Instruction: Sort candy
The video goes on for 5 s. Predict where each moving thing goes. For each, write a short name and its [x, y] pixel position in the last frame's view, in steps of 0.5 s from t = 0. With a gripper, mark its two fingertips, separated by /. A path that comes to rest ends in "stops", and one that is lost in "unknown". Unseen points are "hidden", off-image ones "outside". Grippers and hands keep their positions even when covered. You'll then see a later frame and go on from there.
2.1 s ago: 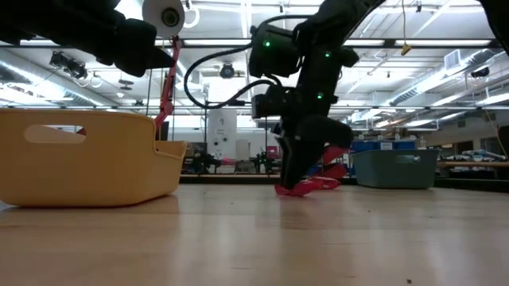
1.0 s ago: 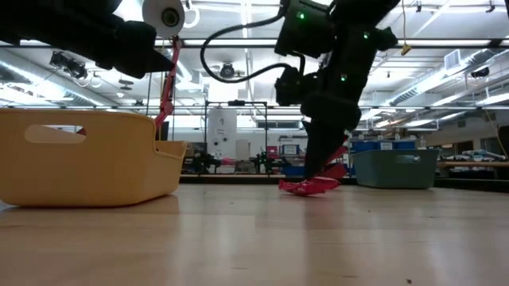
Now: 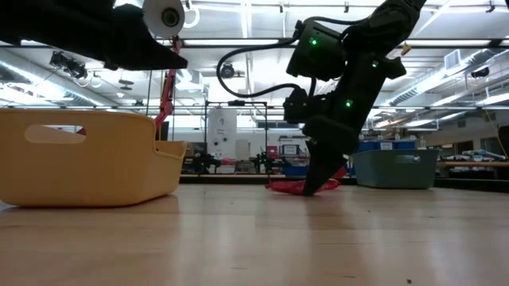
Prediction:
red candy packet: [293, 188] [277, 150] [264, 121] [257, 107] [254, 102] [255, 102] [256, 103] [265, 112] [340, 101] [446, 33] hidden
robot's left gripper: [178, 64]/[185, 64] [198, 79]/[199, 80] [214, 57]/[216, 61] [227, 62]/[227, 64] [234, 78]/[233, 81] [237, 85]/[237, 88] [237, 87]/[237, 88] [234, 91]/[234, 91] [230, 76]/[230, 76] stops
robot's right gripper: [308, 199]/[310, 197] [301, 190]/[302, 190] [267, 117]/[268, 117] [265, 110]/[265, 112] [265, 110]/[265, 112] [266, 111]/[266, 112] [267, 112]/[267, 113] [277, 121]/[277, 122] [354, 110]/[352, 111] outside outside

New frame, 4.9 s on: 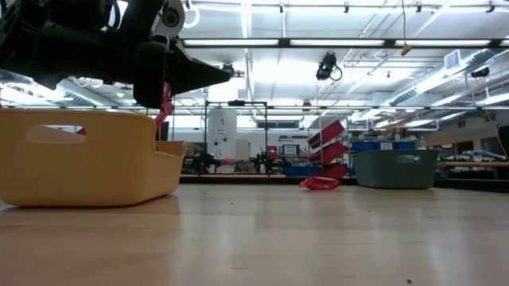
robot's left gripper: [228, 77]/[228, 77] [229, 66]/[229, 65] [230, 61]/[230, 61] [230, 61]/[230, 61] [230, 61]/[230, 61] [230, 61]/[230, 61] [231, 52]/[231, 52] [226, 43]/[226, 42] [208, 50]/[208, 51] [194, 57]/[194, 57] [185, 46]/[185, 46]
robot's right gripper: outside outside outside outside outside outside outside [396, 50]/[392, 51] [321, 72]/[317, 75] [305, 97]/[305, 98] [309, 144]/[308, 145]

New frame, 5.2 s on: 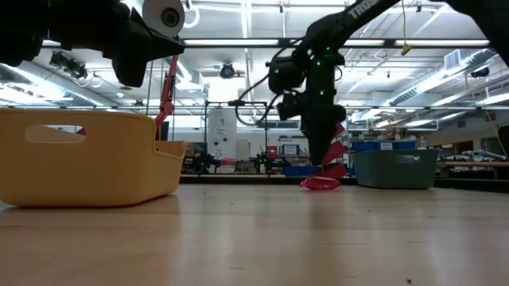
red candy packet: [321, 184] [321, 184] [321, 184] [321, 184] [322, 176] [340, 139] [367, 87] [405, 54] hidden hidden hidden
robot's left gripper: [183, 48]/[183, 49] [182, 50]/[182, 50] [182, 54]/[182, 54] [182, 54]/[182, 54] [182, 54]/[182, 54] [186, 50]/[186, 50] [195, 27]/[196, 27] outside outside stops
robot's right gripper: [317, 162]/[314, 162] [318, 184]/[315, 183] [317, 188]/[314, 187] [316, 187]/[315, 187] [318, 187]/[318, 187] [319, 144]/[319, 144] [353, 91]/[352, 92] [437, 29]/[434, 31] outside outside outside

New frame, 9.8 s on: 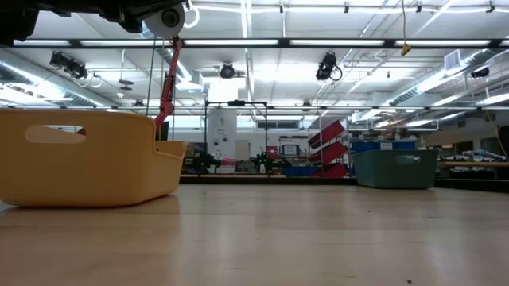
yellow plastic basket: [87, 157] [87, 157] [87, 157] [87, 157] [87, 157] [87, 157] [87, 157] [87, 157] [87, 157] [96, 158] [123, 160]
robot's left gripper: outside outside outside outside [63, 17]/[62, 16] [33, 76]/[32, 76] [19, 117]/[19, 117] outside outside outside [39, 135]/[39, 135]
robot's right gripper: outside outside outside outside [310, 41]/[310, 42] [300, 98]/[300, 98] [291, 108]/[291, 108] stops

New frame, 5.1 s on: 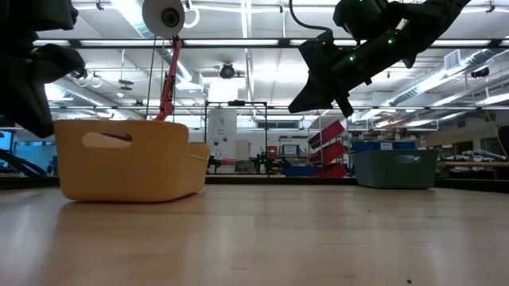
coral plastic basket: hidden hidden hidden hidden hidden hidden hidden hidden hidden [506, 147] [490, 170]
robot's left gripper: [49, 134]/[49, 134] [67, 135]/[67, 135] [41, 141]/[41, 141] [65, 111]/[65, 111] [101, 88]/[101, 88] [108, 83]/[108, 83] stops
robot's right gripper: [289, 110]/[289, 110] [289, 110]/[289, 110] [337, 88]/[337, 88] outside outside outside outside outside outside outside [492, 148]/[492, 148]

